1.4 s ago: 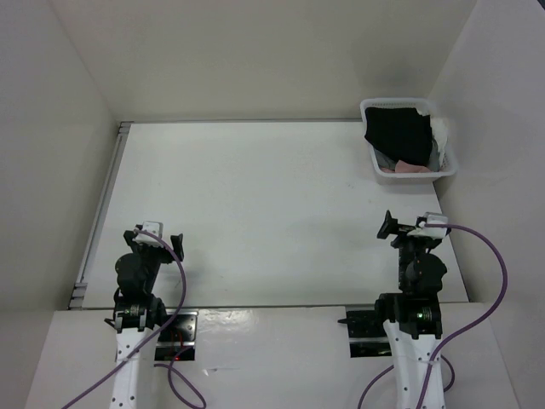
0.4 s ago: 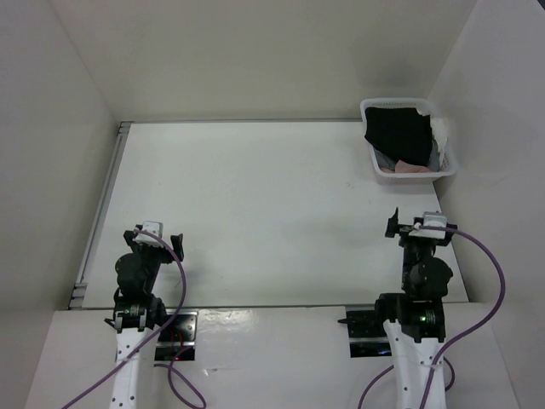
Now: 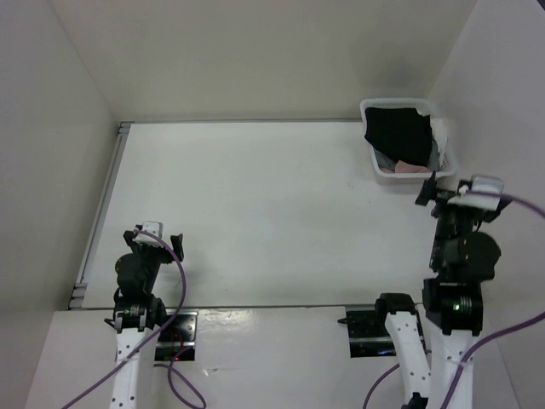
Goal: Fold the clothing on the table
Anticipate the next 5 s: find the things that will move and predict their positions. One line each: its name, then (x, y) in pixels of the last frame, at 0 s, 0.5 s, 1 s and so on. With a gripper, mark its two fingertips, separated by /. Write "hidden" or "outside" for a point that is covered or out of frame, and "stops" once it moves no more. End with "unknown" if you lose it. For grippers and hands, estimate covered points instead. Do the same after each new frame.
black pleated skirt: (399, 134) (399, 134) (399, 134) (399, 134) (397, 132) (397, 133) (397, 133) (379, 134) (338, 169) (313, 216) (307, 227)
robot's left gripper: (152, 230)/(181, 233) (152, 230)/(181, 233) (152, 230)/(180, 233) (152, 230)/(181, 233) (152, 230)/(180, 233) (152, 230)/(180, 233) (152, 230)/(180, 233) (145, 229)/(175, 231) (93, 198)/(134, 194) (109, 194)/(146, 192) (144, 199)/(175, 204)
robot's right gripper: (436, 168)/(480, 176) (387, 159)/(419, 161) (374, 158)/(402, 162) (372, 144)/(399, 146) (372, 127)/(398, 130) (368, 137)/(387, 139) (378, 137)/(378, 137) (378, 109)/(378, 109) (337, 140)/(337, 140) (307, 175)/(330, 160) (308, 190)/(332, 175)

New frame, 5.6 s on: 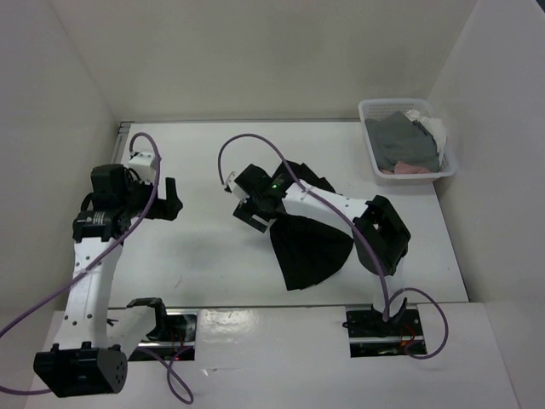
black pleated skirt: (307, 227) (307, 227) (306, 211) (302, 170) (309, 161) (337, 226) stops
robot's left gripper: (153, 199)/(181, 204) (133, 198)/(166, 202) (127, 199)/(162, 202) stops
robot's right gripper: (261, 223)/(274, 200) (271, 201)/(286, 179) (284, 204)/(289, 195) (259, 166)/(259, 166) (332, 131)/(339, 125) (302, 177)/(321, 162) (275, 252)/(281, 229) (283, 255)/(288, 231) (283, 277)/(283, 251) (291, 274)/(291, 250) (286, 262)/(287, 244)

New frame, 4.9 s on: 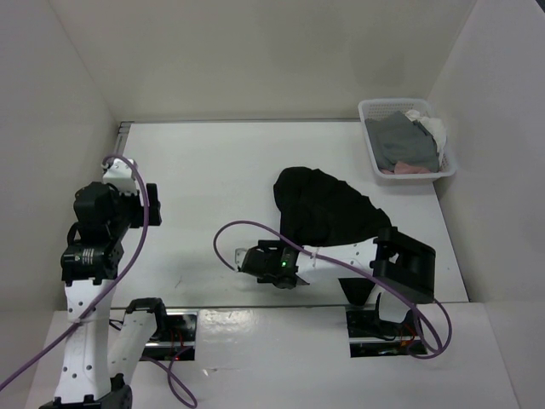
robot's right gripper: (287, 265)/(288, 244) (285, 259)/(286, 245) (285, 262)/(286, 244) (285, 254)/(285, 253) (273, 221)/(273, 221) (257, 202)/(268, 181) (278, 240)/(280, 212) (285, 239)/(283, 212) (281, 252)/(280, 225) (281, 258)/(279, 231) (281, 254)/(280, 227)

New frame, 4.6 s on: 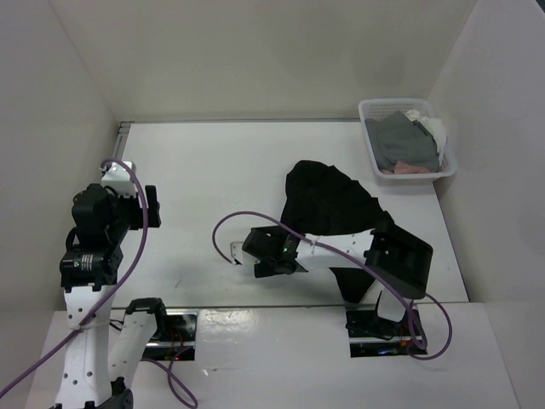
black pleated skirt: (339, 223) (339, 223) (339, 223) (337, 223) (318, 226) (278, 209) (268, 151) (267, 157) (259, 159) (256, 159) (253, 159)
robot's left gripper: (124, 201)/(158, 202) (123, 201)/(158, 202) (123, 201)/(158, 202) (123, 201)/(158, 202) (123, 201)/(158, 202) (122, 201)/(157, 202) (127, 201)/(162, 203) (152, 199)/(181, 207) (178, 198)/(200, 211) (198, 202)/(211, 222) (215, 203)/(224, 218)
robot's right gripper: (280, 259)/(278, 232) (284, 251)/(283, 225) (287, 246)/(287, 223) (287, 234)/(287, 233) (262, 204)/(262, 204) (249, 128)/(249, 128) (255, 94)/(255, 94) (250, 97)/(250, 97) (245, 90)/(245, 90) (244, 91)/(244, 91) (239, 92)/(239, 92)

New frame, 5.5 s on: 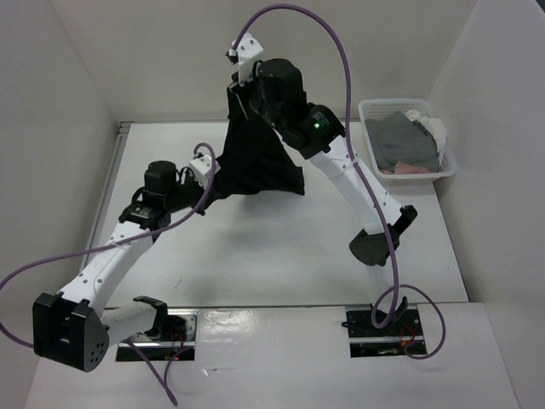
black pleated skirt: (255, 158) (250, 165) (249, 178) (247, 192) (245, 199) (253, 184) (259, 169) (264, 156) (269, 144) (260, 151) (251, 195)
robot's left gripper: (221, 194)/(221, 194) (195, 164)/(195, 164) (187, 148)/(187, 148) (184, 154)/(184, 154) (187, 159)/(187, 159) (193, 142)/(193, 142) (200, 94)/(200, 94) (196, 60)/(196, 60) (200, 126)/(200, 126) (194, 136)/(194, 136) (175, 164)/(175, 164)
robot's right gripper: (240, 92)/(240, 92) (270, 102)/(270, 102) (320, 118)/(324, 116) (329, 140)/(339, 135) (323, 144)/(323, 144) (323, 126)/(323, 126) (327, 88)/(327, 88) (334, 44)/(334, 44) (326, 92)/(326, 92) (330, 106)/(330, 106) (351, 147)/(351, 147)

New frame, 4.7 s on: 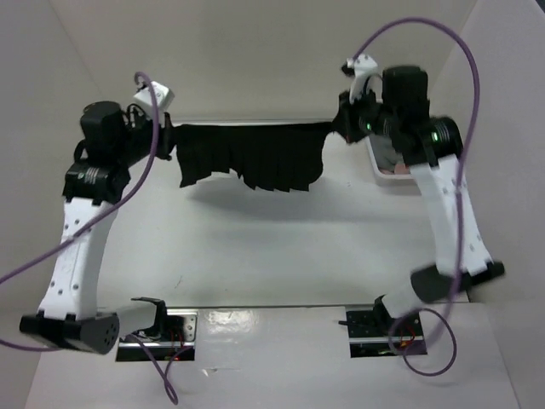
black pleated skirt: (254, 154) (250, 219) (254, 235) (255, 232) (253, 233) (252, 235) (252, 230) (253, 225) (252, 216) (251, 202) (250, 192)
robot's left gripper: (182, 131)/(182, 131) (169, 174)/(169, 174) (183, 199)/(183, 199) (184, 191)/(184, 191) (165, 189)/(165, 189) (166, 202)/(166, 202) (177, 206)/(177, 206) (185, 176)/(185, 176) (193, 165)/(193, 165) (197, 149)/(197, 149) (198, 136)/(198, 136)
robot's right gripper: (333, 124)/(333, 124) (351, 158)/(351, 158) (341, 185)/(341, 185) (336, 177)/(336, 177) (354, 170)/(354, 170) (359, 187)/(359, 187) (346, 193)/(346, 193) (331, 167)/(331, 167) (321, 159)/(321, 159) (314, 145)/(314, 145) (308, 131)/(311, 130)

